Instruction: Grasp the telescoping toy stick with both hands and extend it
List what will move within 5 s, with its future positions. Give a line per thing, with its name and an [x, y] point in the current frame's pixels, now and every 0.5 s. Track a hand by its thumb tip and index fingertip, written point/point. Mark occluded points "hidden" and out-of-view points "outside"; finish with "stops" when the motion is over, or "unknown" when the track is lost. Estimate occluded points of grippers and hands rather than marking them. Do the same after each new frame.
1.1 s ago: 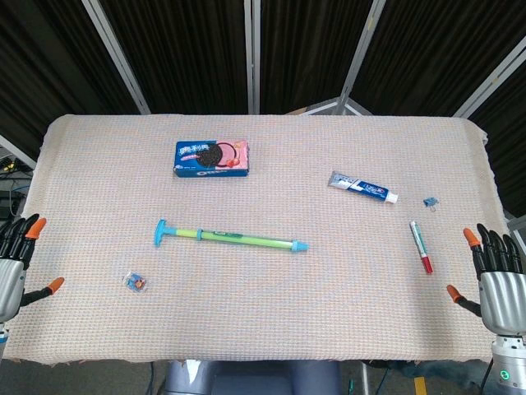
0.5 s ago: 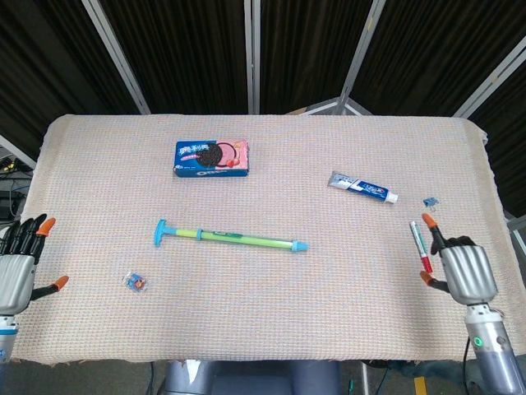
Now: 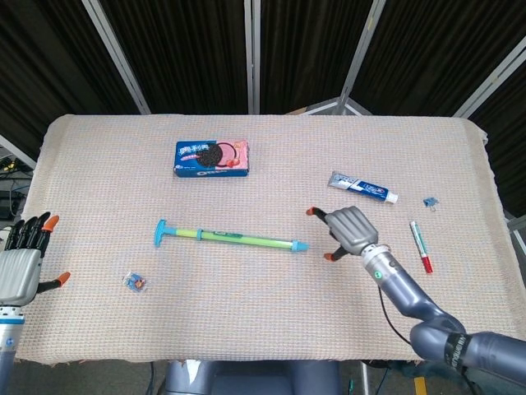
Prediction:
green and blue telescoping toy stick: [231, 239] [231, 239] [231, 239] [231, 240] [230, 245] [232, 252] [242, 250] [242, 251] stops
left robot hand: [69, 273]/[58, 216] [67, 273]/[55, 216] [66, 273]/[54, 216] [66, 273]/[54, 216] [66, 273]/[53, 216] [78, 263]/[67, 206] [153, 255]/[159, 227] [191, 253]/[197, 231] [199, 259]/[205, 242] [196, 258]/[200, 244] [196, 260]/[200, 246]
right robot hand: [325, 256]/[307, 213] [289, 261]/[277, 234] [284, 253]/[276, 231] [275, 253]/[268, 235] [275, 249]/[269, 237] [278, 250]/[272, 239] [290, 255]/[285, 244] [290, 257]/[285, 246] stops

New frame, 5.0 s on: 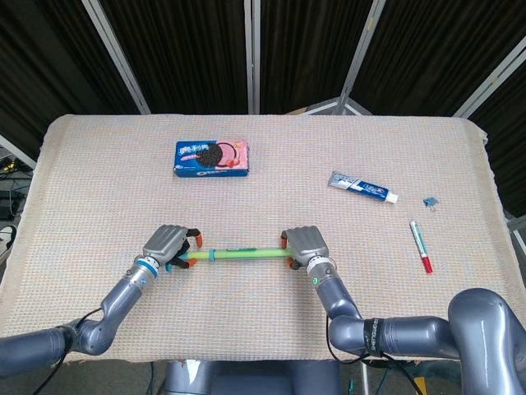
green and blue telescoping toy stick: [241, 254] [241, 254] [242, 254] [240, 250] [238, 244] [240, 238] [242, 231] [242, 227] [242, 226] [245, 226] [247, 227]
left robot hand: [196, 260]/[200, 246] [194, 261]/[197, 249] [193, 261]/[196, 251] [190, 257]/[191, 248] [175, 253]/[174, 244] [164, 249]/[162, 244] [152, 244]/[148, 245] [142, 242]/[137, 244] [135, 242]/[131, 244] [133, 242]/[128, 244] [133, 243]/[129, 234]
right robot hand: [288, 259]/[284, 249] [289, 259]/[285, 249] [289, 259]/[285, 249] [291, 253]/[288, 244] [304, 243]/[301, 234] [314, 236]/[310, 226] [327, 228]/[324, 218] [339, 221]/[336, 211] [346, 219]/[344, 208] [354, 217]/[351, 208] [357, 220]/[354, 201]

